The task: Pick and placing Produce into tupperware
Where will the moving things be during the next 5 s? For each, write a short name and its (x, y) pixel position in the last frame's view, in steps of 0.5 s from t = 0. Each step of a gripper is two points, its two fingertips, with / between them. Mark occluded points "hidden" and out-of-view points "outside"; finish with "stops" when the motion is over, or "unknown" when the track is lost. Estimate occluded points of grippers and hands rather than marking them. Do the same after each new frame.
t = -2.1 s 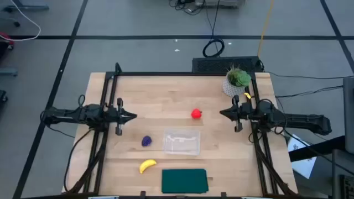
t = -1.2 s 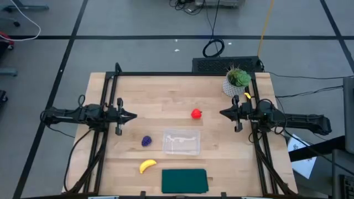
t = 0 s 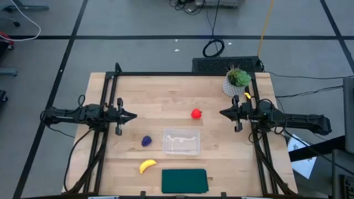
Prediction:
robot's left gripper: (137, 116)/(137, 117) (137, 115)/(137, 117) (135, 113)/(135, 114) (134, 111)/(134, 112) (140, 120)/(140, 121) (144, 119)/(144, 120) (141, 118)/(138, 127) (132, 120)/(127, 132) (142, 109)/(142, 121) (143, 113)/(142, 125) (143, 109)/(145, 119)

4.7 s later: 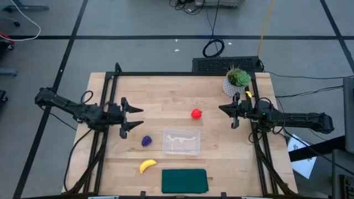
robot's left gripper: (144, 111)/(144, 122) (143, 109)/(145, 119) (145, 115)/(148, 125) (141, 122)/(145, 130) (140, 131)/(145, 138) (141, 136)/(146, 143) (146, 133)/(150, 141) (147, 132)/(152, 140) (143, 131)/(150, 142) (143, 135)/(150, 146) (144, 135)/(151, 146)

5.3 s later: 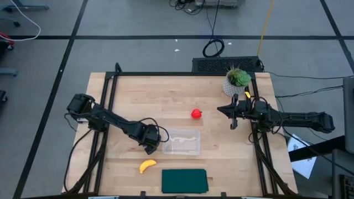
purple toy grapes: hidden hidden hidden hidden hidden (147, 126) (144, 123) (141, 119) (138, 119) (138, 115) (141, 108)
robot's left gripper: (143, 136)/(150, 147) (144, 136)/(150, 146) (145, 138)/(148, 144) (145, 133)/(148, 140) (149, 127)/(151, 135) (149, 123)/(150, 130) (150, 118)/(149, 127) (145, 115)/(144, 125) (143, 115)/(140, 125) (145, 111)/(143, 121) (147, 105)/(147, 114)

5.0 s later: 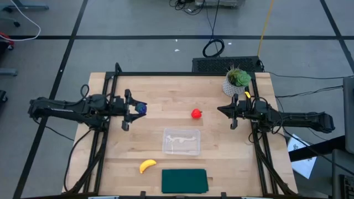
purple toy grapes: (141, 108) (140, 109) (139, 112) (140, 114) (139, 114) (139, 114) (144, 113) (152, 112) (159, 113) (164, 115) (169, 116)
robot's left gripper: (147, 105)/(147, 114) (145, 105)/(145, 114) (145, 109)/(145, 117) (146, 111)/(145, 119) (144, 111)/(143, 120) (144, 111)/(144, 119) (144, 108)/(144, 116) (156, 108)/(156, 116) (165, 111)/(164, 120) (170, 112)/(169, 120) (175, 114)/(174, 123)

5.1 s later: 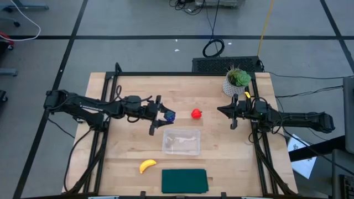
purple toy grapes: (170, 116) (174, 118) (179, 121) (183, 124) (179, 129) (181, 132) (182, 135) hidden hidden hidden hidden
robot's left gripper: (175, 114)/(174, 123) (177, 115)/(176, 124) (184, 119)/(184, 127) (185, 122)/(185, 130) (180, 126)/(180, 134) (180, 130)/(180, 138) (181, 132)/(180, 140) (181, 137)/(180, 145) stops

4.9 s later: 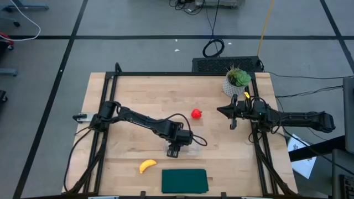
robot's left gripper: (180, 139)/(179, 146) (180, 140)/(179, 147) (179, 139)/(179, 146) (178, 139)/(177, 146) (178, 139)/(177, 146) (180, 137)/(179, 147) (179, 136)/(178, 146) (179, 133)/(178, 144) (178, 134)/(177, 140) (178, 137)/(177, 137) (178, 132)/(178, 132)

